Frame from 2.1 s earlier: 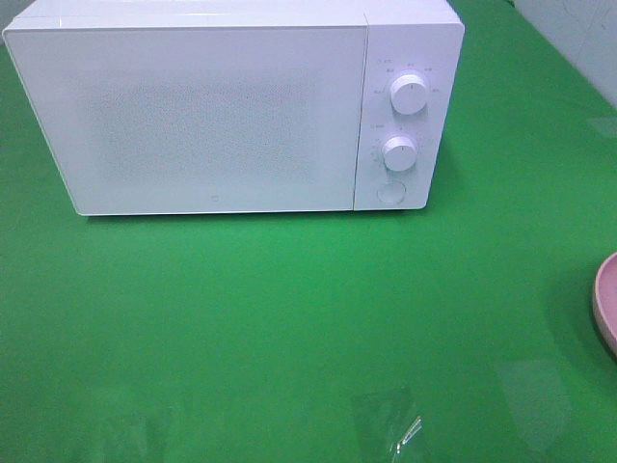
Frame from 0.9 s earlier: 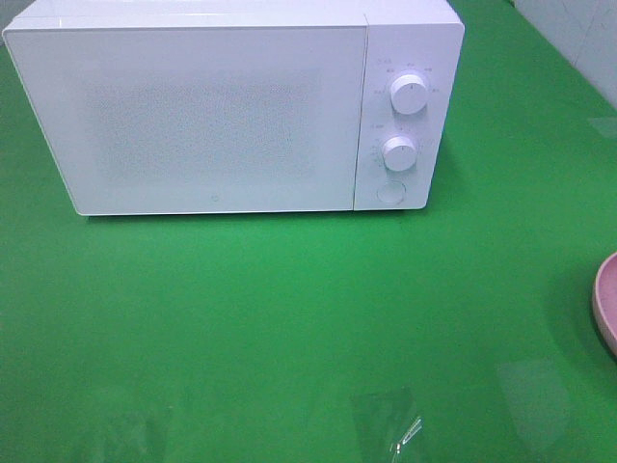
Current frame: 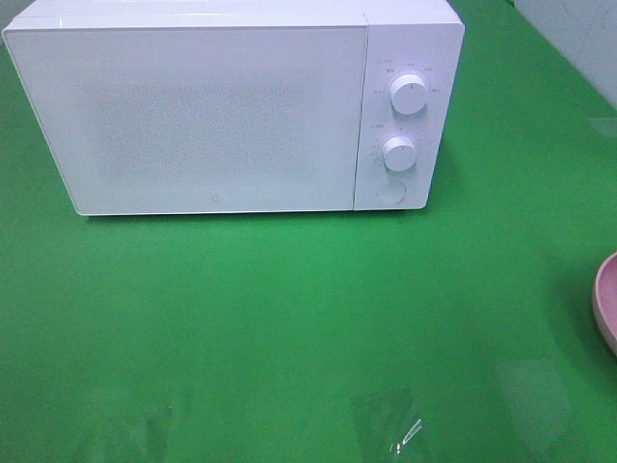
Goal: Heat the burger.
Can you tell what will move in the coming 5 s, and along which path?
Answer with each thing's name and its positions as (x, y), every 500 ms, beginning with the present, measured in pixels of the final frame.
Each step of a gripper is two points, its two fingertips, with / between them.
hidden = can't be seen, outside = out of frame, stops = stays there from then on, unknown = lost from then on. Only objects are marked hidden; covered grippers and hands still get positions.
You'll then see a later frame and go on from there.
black robot gripper: outside (575, 87)/(582, 91) (515, 116)/(524, 120) (456, 146)/(467, 150) (412, 179)/(421, 183) (426, 181)/(430, 190) (426, 202)/(428, 211) (420, 208)/(422, 217) (415, 200)/(417, 209) (401, 192)/(403, 201) (392, 186)/(394, 195)

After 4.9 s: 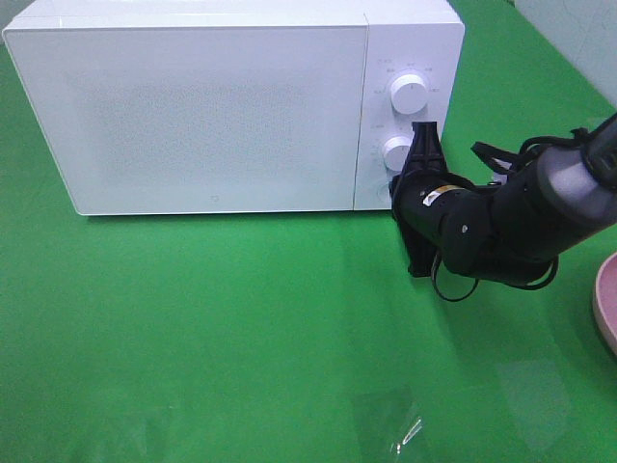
white microwave door: (197, 120) (197, 120) (197, 120) (197, 120) (183, 158) (125, 201) (113, 210) (108, 214) stops
black robot gripper: (392, 186)/(394, 195) (389, 187)/(391, 195) (386, 187)/(388, 196) (386, 187)/(388, 196) (384, 187)/(386, 196) (384, 187)/(386, 196) (386, 187)/(388, 196) (397, 195)/(399, 203) (414, 200)/(417, 207) (442, 220)/(447, 228) (485, 257)/(492, 266)

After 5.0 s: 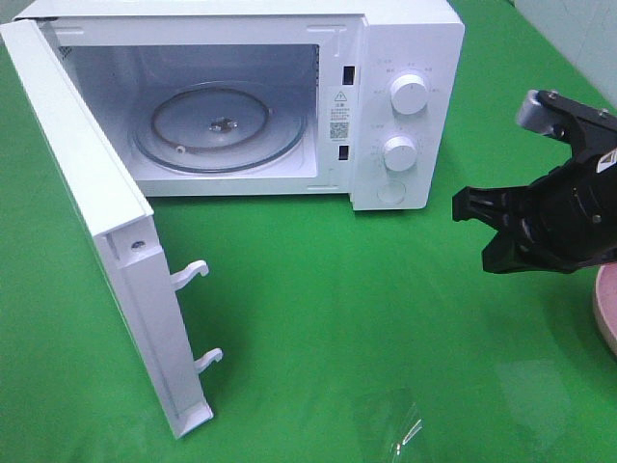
black robot gripper: (485, 257)/(492, 266) (566, 278)/(578, 278) (607, 297)/(615, 293) (597, 306)/(615, 295) (586, 316)/(615, 297) (575, 328)/(615, 303) (575, 346)/(613, 324) (595, 350)/(614, 336) (613, 345)/(615, 340) (615, 325)/(615, 319) (614, 316)/(615, 310)

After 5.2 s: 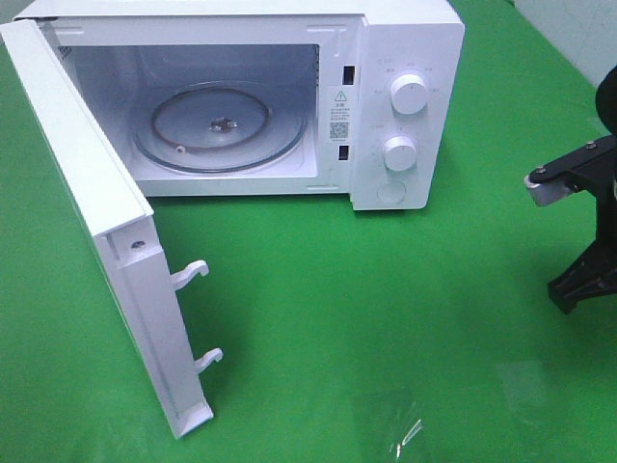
pink plate: hidden hidden hidden hidden hidden (615, 297) (614, 293) (592, 276) (557, 253) (533, 249) (485, 242)
burger with lettuce: hidden hidden hidden hidden hidden hidden (615, 212) (591, 210) (550, 205) (523, 201) (468, 193)
black robot gripper: (613, 313)/(615, 307) (613, 326)/(615, 320) outside outside outside (615, 352)/(615, 362) (614, 341)/(615, 352) (610, 319)/(612, 333) (605, 297)/(606, 313) (593, 292)/(594, 308) (553, 285)/(554, 301)

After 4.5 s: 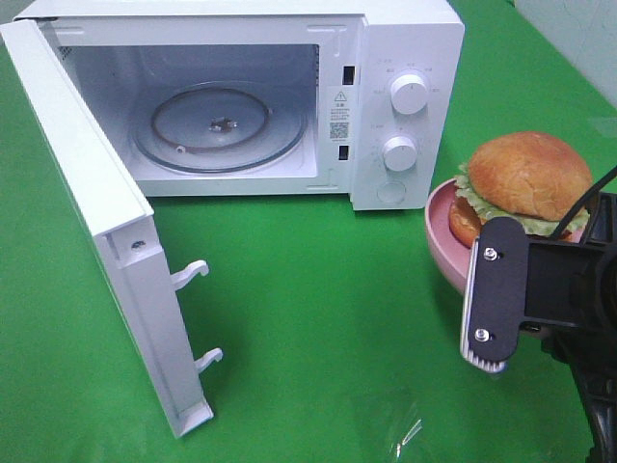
pink plate: (533, 249) (485, 242) (437, 234) (403, 228) (382, 225) (373, 237) (363, 256) (377, 258) (384, 250) (382, 244) (387, 238)
burger with lettuce: (523, 201) (468, 193) (413, 185) (374, 181) (348, 180) (336, 195) (325, 215) (340, 219) (348, 207) (344, 202) (347, 198)
black robot gripper: (593, 292)/(594, 308) (553, 285)/(554, 301) (513, 278)/(514, 294) (485, 274)/(486, 290) (468, 274)/(470, 291) (463, 286)/(465, 303) (457, 303)/(458, 319) (471, 300)/(471, 316) (474, 292)/(465, 311) (470, 288)/(458, 308) (475, 281)/(464, 299)

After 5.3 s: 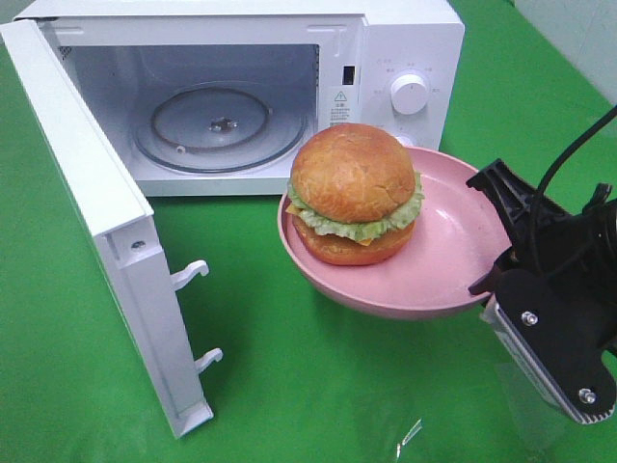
pink plate: (395, 231) (392, 226) (372, 236) (360, 229) (317, 218) (288, 200) (269, 198) (250, 196) (233, 172) (213, 140) (207, 138)
burger with lettuce: (354, 193) (352, 188) (333, 196) (323, 189) (285, 180) (262, 164) (245, 162) (228, 161) (215, 139) (202, 105) (201, 102)
black robot gripper: (481, 274)/(470, 291) (478, 269)/(468, 287) (460, 281)/(449, 298) (444, 271)/(435, 288) (393, 250)/(388, 267) (356, 227)/(352, 244) (330, 220)/(326, 236) (304, 213)/(301, 229) (278, 187)/(275, 202) (256, 157)/(253, 171) (245, 154)/(242, 168)

